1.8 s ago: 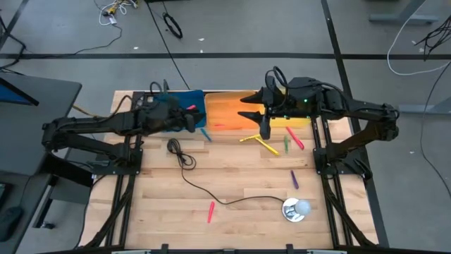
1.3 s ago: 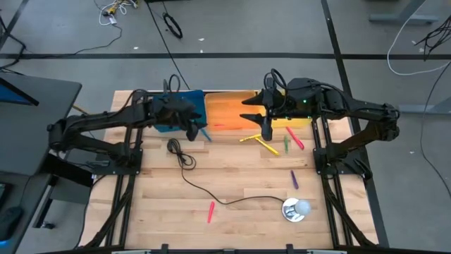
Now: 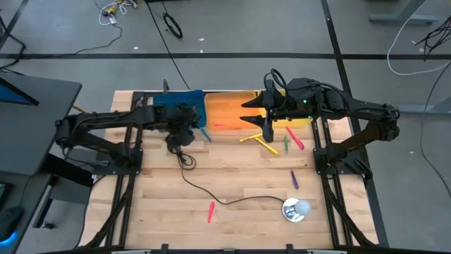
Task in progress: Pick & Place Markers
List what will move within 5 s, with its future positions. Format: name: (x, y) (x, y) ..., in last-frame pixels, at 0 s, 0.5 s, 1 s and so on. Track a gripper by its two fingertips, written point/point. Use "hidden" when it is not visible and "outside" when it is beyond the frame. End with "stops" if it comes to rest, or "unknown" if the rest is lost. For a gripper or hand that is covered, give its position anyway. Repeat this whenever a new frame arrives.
blue marker: (206, 135) (206, 135) (206, 135) (206, 135) hidden hidden hidden hidden hidden hidden (233, 126)
robot's left gripper: (200, 128)/(193, 136) (207, 128)/(199, 135) (211, 131)/(202, 137) (212, 133)/(204, 139) (211, 137)/(203, 143) (209, 138)/(202, 144) (207, 140)/(202, 144) (207, 143)/(206, 144) (220, 144)/(220, 145) (235, 139)/(235, 140) (245, 123)/(244, 124)

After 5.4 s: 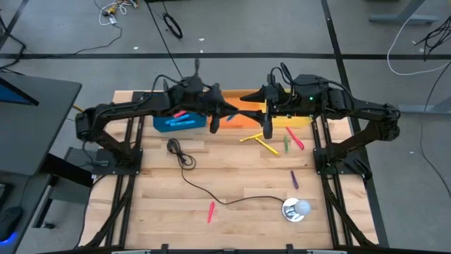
blue marker: (233, 116) (245, 119) (245, 131) (245, 136) stops
robot's left gripper: (239, 111)/(239, 112) (220, 89)/(220, 89) (218, 90)/(218, 90) (219, 95)/(219, 96) (219, 96)/(219, 107) (218, 96)/(217, 107) (208, 100)/(208, 111) (199, 107)/(200, 118) (196, 108)/(196, 119) stops
robot's right gripper: (239, 110)/(241, 99) (239, 108)/(241, 96) (239, 107)/(242, 96) (237, 105)/(241, 96) (238, 118)/(241, 110) (246, 121)/(248, 113) (243, 128)/(244, 120) (240, 136)/(240, 128) (241, 137)/(242, 130) (244, 139)/(245, 132) (245, 139)/(246, 133)

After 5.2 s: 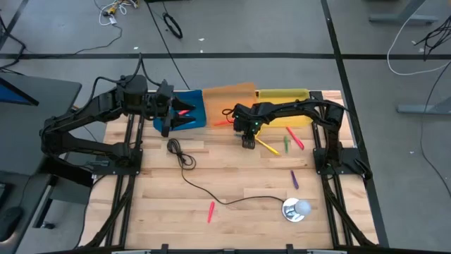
blue marker: (245, 136) (245, 136) (245, 138) (250, 140) (262, 140) (266, 140) hidden hidden (301, 87) (301, 87) (298, 94)
robot's right gripper: (245, 140)/(245, 134) (246, 140)/(246, 135) (245, 143)/(245, 142) (251, 142)/(251, 142) (264, 143)/(264, 142) (267, 140)/(267, 140) (274, 125)/(274, 125) (289, 94)/(289, 94) (301, 90)/(302, 90) (297, 89)/(297, 89) (298, 98)/(298, 98)

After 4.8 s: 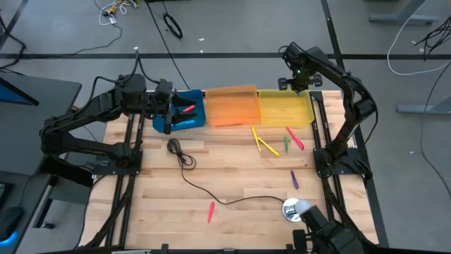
blue marker: (298, 89) (297, 102) (297, 105) (295, 108) (290, 112) (287, 111) (287, 111) hidden hidden hidden hidden
robot's left gripper: (196, 103)/(197, 114) (196, 103)/(197, 114) (196, 103)/(197, 114) (196, 104)/(197, 114) (196, 104)/(197, 114) (196, 104)/(197, 113) (196, 104)/(197, 113) (196, 104)/(197, 112) (196, 104)/(197, 112) (196, 104)/(197, 112) (193, 115)/(197, 121)
robot's right gripper: (297, 92)/(297, 92) (296, 104)/(297, 104) (296, 110)/(296, 110) (294, 110)/(298, 110) (292, 111)/(300, 110) (291, 108)/(298, 108) (286, 97)/(292, 94) (272, 112)/(277, 107) (261, 136)/(264, 130) (234, 161)/(234, 153) (220, 151)/(219, 141)

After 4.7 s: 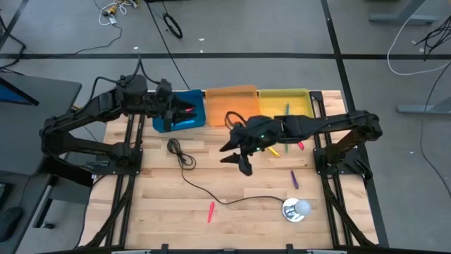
robot's left gripper: (195, 106)/(197, 114) (193, 119)/(197, 123) (201, 149)/(208, 151) (204, 180)/(213, 180) (193, 195)/(205, 196) (199, 201)/(212, 202) (202, 211)/(214, 212) (204, 211)/(215, 214) (209, 214)/(215, 215) (213, 215)/(214, 216) (209, 212)/(210, 213)
robot's right gripper: (221, 159)/(220, 150) (225, 144)/(223, 134) (226, 140)/(224, 129) (234, 141)/(231, 130) (234, 141)/(231, 130) (234, 141)/(231, 130) (234, 142)/(231, 131) (234, 142)/(231, 131) (235, 143)/(232, 132) (235, 145)/(232, 134) (237, 147)/(234, 136)

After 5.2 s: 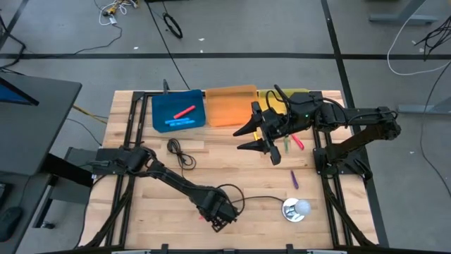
pink marker: (207, 212) (211, 196) (215, 180) (219, 162) (222, 141) (224, 132) (224, 126) (224, 125) (225, 128) (227, 131) (242, 124)
robot's left gripper: (207, 213)/(208, 214) (209, 197)/(209, 199) (221, 179)/(221, 181) (219, 162)/(219, 164) (225, 139)/(225, 141) (226, 133)/(226, 135) (225, 123)/(225, 126) (226, 123)/(226, 125) (227, 125)/(227, 127) (227, 128)/(228, 137) (227, 130)/(227, 141)
robot's right gripper: (237, 147)/(234, 136) (237, 143)/(233, 132) (234, 133)/(232, 122) (232, 124)/(232, 113) (231, 121)/(232, 110) (224, 126)/(225, 116) (223, 128)/(224, 118) (224, 128)/(224, 121) (218, 128)/(218, 127) (221, 129)/(221, 128) (236, 122)/(236, 121)

